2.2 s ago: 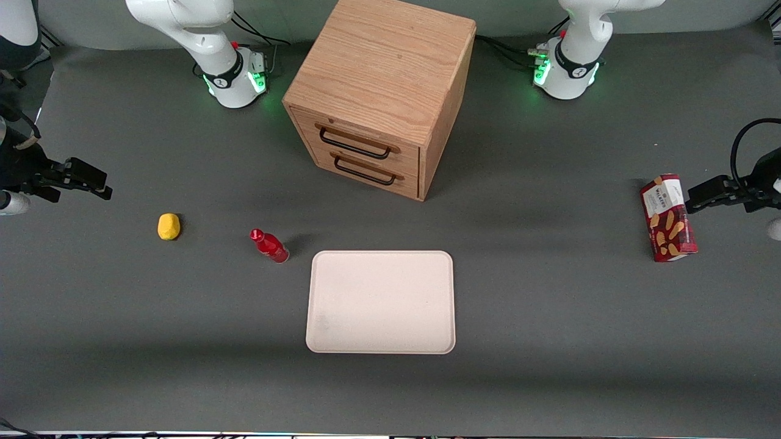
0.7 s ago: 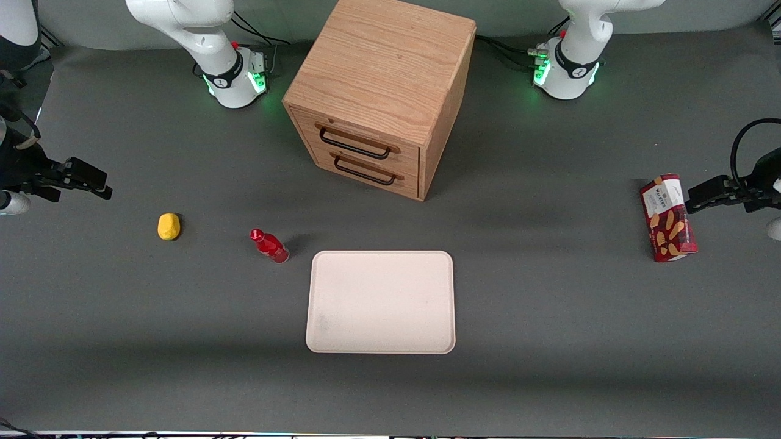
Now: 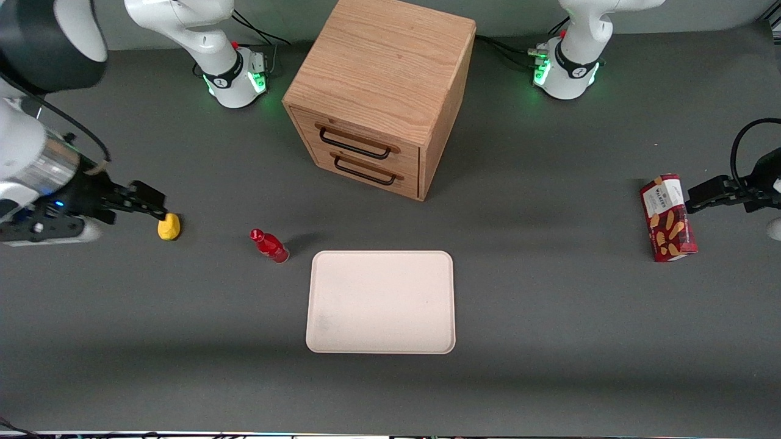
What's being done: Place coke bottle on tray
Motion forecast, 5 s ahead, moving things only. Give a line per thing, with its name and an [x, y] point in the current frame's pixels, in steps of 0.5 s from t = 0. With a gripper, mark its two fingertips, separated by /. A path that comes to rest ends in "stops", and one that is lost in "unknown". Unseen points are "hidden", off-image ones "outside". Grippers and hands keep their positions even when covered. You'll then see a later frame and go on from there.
red coke bottle: [270, 246] [270, 246] [270, 246] [270, 246] [270, 246] [270, 246] [270, 246] [270, 246] [267, 243] [256, 238] [243, 235]
gripper: [117, 220]/[164, 217] [186, 236]/[233, 234] [188, 219]/[235, 217] [196, 211]/[240, 209] [221, 232]/[260, 230] [242, 241]/[277, 239] [246, 241]/[280, 239] [248, 243]/[275, 241] [256, 244]/[268, 243] [237, 237]/[250, 237] [198, 213]/[214, 213]

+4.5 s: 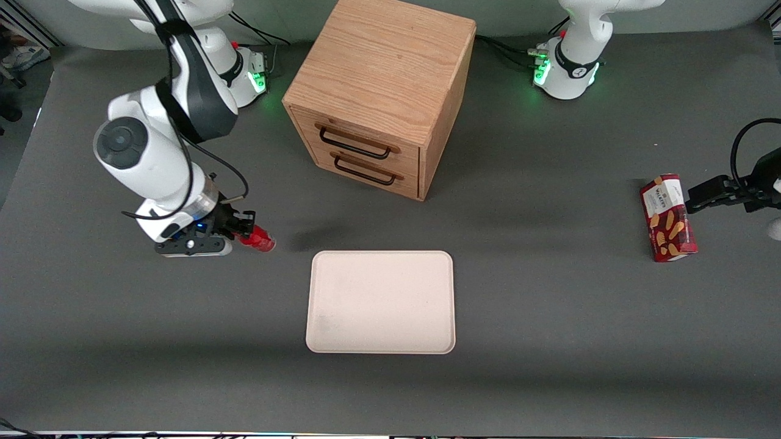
red coke bottle: [255, 238] [241, 235] [228, 232] [259, 247] [285, 260] [308, 283] [319, 301] stops
gripper: [234, 236]/[247, 236] [195, 211]/[211, 211] [187, 218]/[203, 218] [234, 250]/[250, 249] [269, 246]/[285, 246] [287, 287]/[302, 287] [304, 307]/[317, 306] [307, 308]/[320, 308] [307, 306]/[321, 306] [294, 305]/[331, 306] [267, 280]/[308, 284]

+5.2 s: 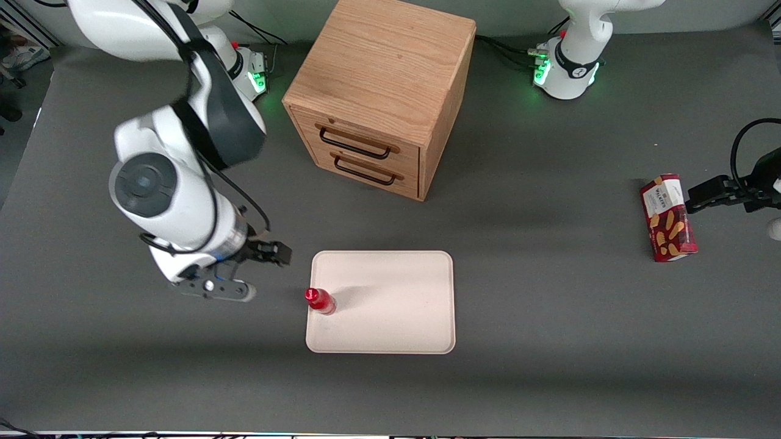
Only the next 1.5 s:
gripper: [240, 258]/[283, 263] [162, 194]/[211, 195] [78, 192]/[128, 190] [65, 199]/[115, 197]

